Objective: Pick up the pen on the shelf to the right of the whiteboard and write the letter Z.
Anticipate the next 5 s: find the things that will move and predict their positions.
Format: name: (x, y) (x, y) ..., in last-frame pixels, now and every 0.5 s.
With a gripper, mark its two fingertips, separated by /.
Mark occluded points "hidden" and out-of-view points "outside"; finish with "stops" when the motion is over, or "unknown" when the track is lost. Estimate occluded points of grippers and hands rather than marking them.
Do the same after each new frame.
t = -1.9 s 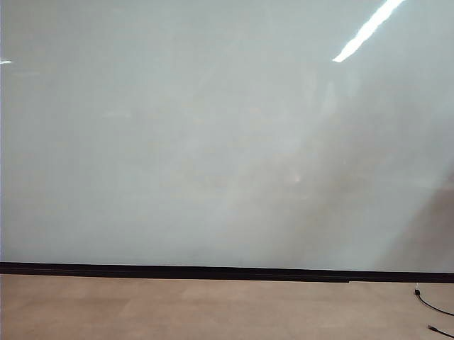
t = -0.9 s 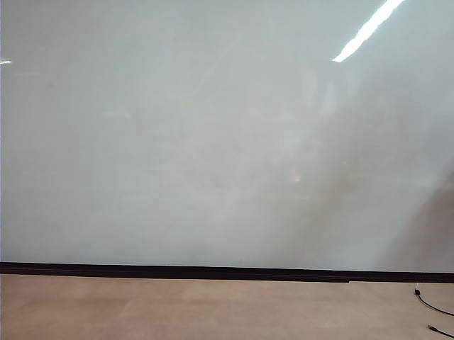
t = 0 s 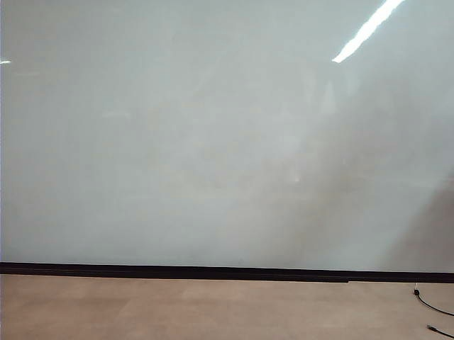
white marker pen: hidden hidden hidden (372, 137) (262, 91) (213, 43) (202, 19) (194, 15) (188, 17) (195, 21) (199, 21)
robot's right gripper: outside outside outside (405, 139)/(411, 139) (251, 77)/(255, 78) (218, 38)/(222, 39) (210, 4)/(215, 6) (203, 5)/(207, 6) (197, 5)/(201, 6) (203, 10)/(207, 12) (213, 11)/(216, 13)

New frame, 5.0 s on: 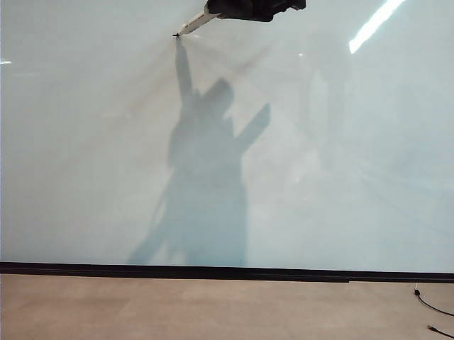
white marker pen: (199, 21) (208, 20) (216, 21) (230, 21) (251, 23) (259, 21) (232, 37) (194, 65) (187, 86) (184, 97) (200, 77)
robot's right gripper: (212, 11)/(216, 12) (223, 9)/(227, 11) (231, 10)/(235, 11) (244, 10)/(248, 11) (267, 8)/(270, 10) (274, 6)/(278, 7) (254, 6)/(258, 7) (203, 50)/(207, 51) (187, 84)/(191, 85) (191, 86)/(195, 87) (207, 64)/(211, 64)

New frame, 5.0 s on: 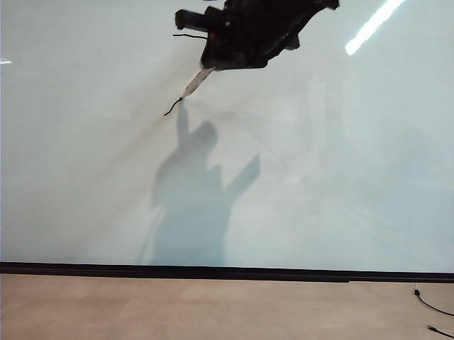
white marker pen: (199, 78) (219, 55) (240, 28) (251, 14) (180, 68) (178, 94) (179, 96) (181, 97) (205, 97) (236, 94) (250, 78)
robot's right gripper: (206, 65)/(210, 65) (225, 41)/(229, 42) (247, 9)/(251, 9) outside (181, 46)/(186, 47) (177, 82)/(181, 83) (184, 83)/(188, 84) (188, 85)/(192, 86) (210, 84)/(215, 85) (238, 79)/(242, 80) (270, 78)/(274, 79)

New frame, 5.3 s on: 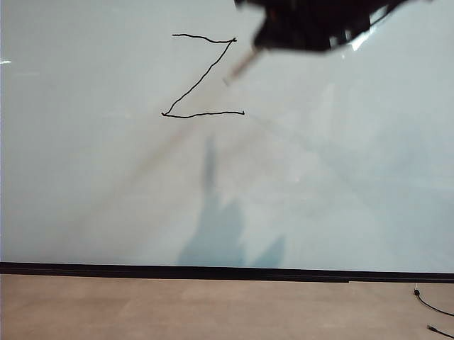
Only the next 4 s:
white marker pen: (248, 61) (331, 41) (401, 53) (412, 88) (414, 110) hidden hidden hidden hidden
robot's right gripper: (257, 52)/(262, 53) (355, 18)/(360, 19) (443, 15)/(448, 17) (441, 78)/(446, 79) outside outside outside outside unknown

